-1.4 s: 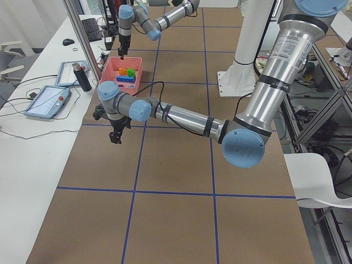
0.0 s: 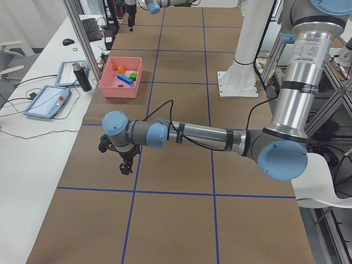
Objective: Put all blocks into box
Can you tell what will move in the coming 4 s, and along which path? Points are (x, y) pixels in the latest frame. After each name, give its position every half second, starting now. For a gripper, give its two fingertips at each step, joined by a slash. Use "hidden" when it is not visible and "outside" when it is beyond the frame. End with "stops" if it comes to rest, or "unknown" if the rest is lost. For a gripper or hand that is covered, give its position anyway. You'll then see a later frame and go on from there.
robot's left gripper: (131, 173)/(139, 156) (144, 199)/(152, 179) (146, 203)/(152, 183) (145, 203)/(151, 182) (145, 200)/(150, 179) (144, 197)/(150, 177) stops
robot's right gripper: (132, 32)/(134, 26) (146, 19)/(146, 14) (163, 13)/(163, 8) (181, 10)/(180, 5) (180, 9)/(180, 4) (179, 9)/(178, 4) stops

